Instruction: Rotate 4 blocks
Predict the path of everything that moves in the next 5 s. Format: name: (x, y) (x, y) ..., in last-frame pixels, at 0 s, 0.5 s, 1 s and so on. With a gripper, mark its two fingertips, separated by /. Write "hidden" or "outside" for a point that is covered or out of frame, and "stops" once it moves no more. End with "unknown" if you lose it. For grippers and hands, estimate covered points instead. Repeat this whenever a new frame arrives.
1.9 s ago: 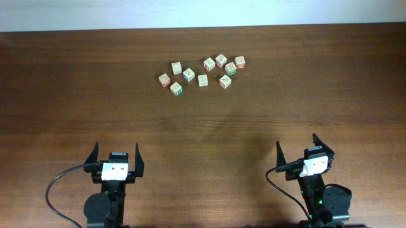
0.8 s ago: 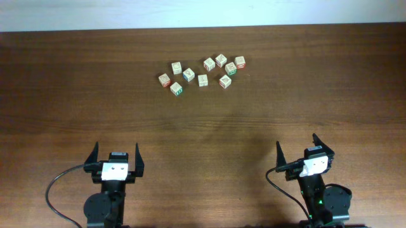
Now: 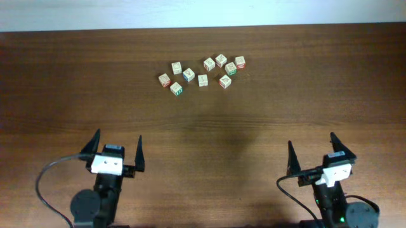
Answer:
wooden block with red and blue faces: (225, 82) (225, 82) (225, 82) hidden hidden hidden (237, 124) (235, 119) stops
wooden block with yellow face: (202, 80) (202, 80) (202, 80) (202, 80) (202, 80) (202, 80) (202, 80) (202, 80) (202, 80) (209, 94) (215, 108)
robot's left gripper: (100, 132)/(139, 136) (105, 84)/(142, 94) (126, 77)/(156, 83) (113, 89)/(141, 85) (117, 90)/(147, 86) stops
robot's right gripper: (289, 141)/(328, 133) (282, 123)/(319, 109) (251, 83)/(271, 79) (208, 78)/(229, 73) (218, 82)/(232, 75) (227, 94)/(235, 93) (232, 125)/(240, 124) (229, 121)/(242, 120) (197, 72)/(212, 68) (200, 82)/(205, 80) (216, 116)/(223, 115)

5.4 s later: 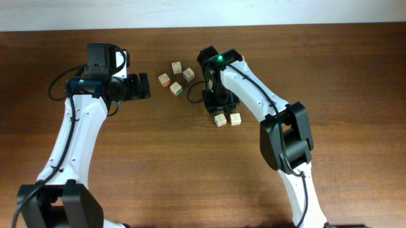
wooden block with blue face: (188, 75) hidden hidden (200, 125) (200, 119) (200, 119) (201, 119) (202, 118) (205, 119) (213, 118) (217, 117)
wooden block with green face: (176, 89) (176, 89) (176, 89) (176, 89) (176, 89) hidden hidden (191, 124) (196, 124) (204, 120) (207, 118)
robot's right gripper: (213, 114)/(223, 112) (181, 83)/(198, 74) (189, 82)/(195, 79) (198, 127)/(204, 126) (194, 116)/(207, 112) (174, 89)/(183, 84) (181, 118)/(186, 116) (185, 121)/(196, 117) (186, 127)/(186, 127) (198, 110)/(198, 110) (212, 103)/(212, 103)

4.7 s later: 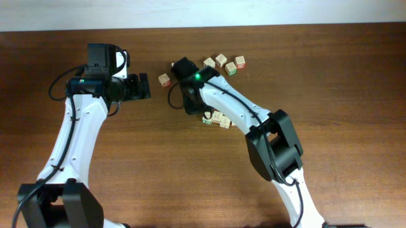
wooden block with red and blue faces: (235, 119) (235, 119) (235, 119) (235, 120) (235, 120) (230, 121) (226, 122) hidden hidden hidden (223, 122)
wooden block with yellow face: (225, 122) (225, 122) (225, 122) (225, 122) (224, 122) (221, 121) (217, 121) hidden hidden hidden (214, 120)
wooden block with blue face: (217, 117) (217, 118) (216, 120) (216, 120) (216, 120) (212, 119) (209, 118) (206, 117) (205, 117) hidden (205, 117)
wooden block with green face: (207, 118) (207, 118) (207, 118) (207, 118) (207, 118) (203, 116) (200, 115) (198, 114) stops
robot's right gripper: (201, 107)/(201, 107) (219, 106)/(219, 106) (221, 104)/(221, 104) (236, 98)/(237, 98) (237, 114)/(237, 114) (254, 97)/(256, 97) (241, 128)/(242, 129) (232, 132)/(232, 132) (212, 132)/(212, 132) (212, 128)/(212, 128) (242, 117)/(242, 117)

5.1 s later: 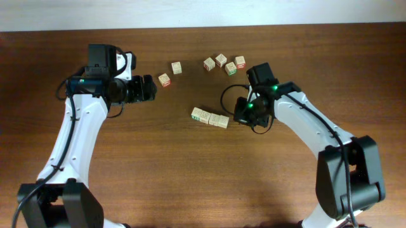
wooden block with red and blue faces: (223, 122) (223, 122) (223, 123) (222, 118) (221, 117) (222, 117) (222, 118) (222, 118) (220, 118) (216, 116) (208, 110)
wooden block with yellow face: (214, 120) (214, 120) (215, 120) (213, 118) (212, 117) (212, 117) (213, 117) (213, 117) (211, 117) (207, 116) (202, 112)
wooden block with blue face: (205, 117) (205, 117) (207, 117) (204, 116) (203, 116) (203, 116) (204, 116) (204, 116) (203, 116) (199, 114) (196, 112)
robot's left gripper: (127, 93)/(155, 88) (186, 106)/(186, 106) (192, 118)/(192, 118) (181, 119)/(181, 119) (178, 108)/(178, 108) (190, 112)/(190, 112) (191, 111)/(191, 111) (192, 112)/(192, 112) (191, 111)/(191, 111) (187, 111)/(187, 111) (184, 111)/(184, 111)
robot's right gripper: (238, 120)/(239, 120) (235, 126)/(235, 126) (231, 123)/(231, 124) (228, 115)/(228, 115) (237, 115)/(237, 116) (233, 117)/(233, 117) (230, 121)/(230, 121) (228, 119)/(229, 119) (227, 119)/(227, 119) (221, 121)/(221, 121) (214, 112)/(215, 112)

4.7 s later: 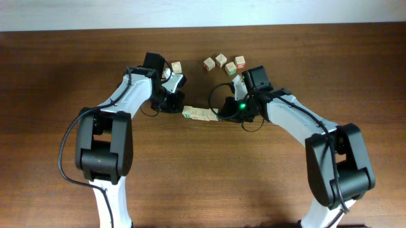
wooden block with red and blue faces: (214, 115) (203, 106) (197, 103) stops
wooden block with yellow face: (205, 115) (199, 109) stops
wooden block with green face: (188, 112) (190, 113) (195, 116) stops
robot's left gripper: (185, 111)/(185, 111) (184, 112)/(184, 112) (191, 117)/(191, 117) (174, 96)/(174, 96) (173, 95)/(173, 95) (108, 67)/(135, 64) (102, 70)/(139, 65) (102, 70)/(139, 66) (92, 59)/(131, 57) (103, 136)/(139, 141) (107, 141)/(141, 147)
robot's right gripper: (219, 116)/(219, 116) (205, 106)/(205, 106) (199, 105)/(199, 105) (198, 104)/(198, 104) (194, 101)/(194, 101) (286, 148)/(326, 141) (308, 130)/(349, 129) (288, 138)/(322, 137) stops

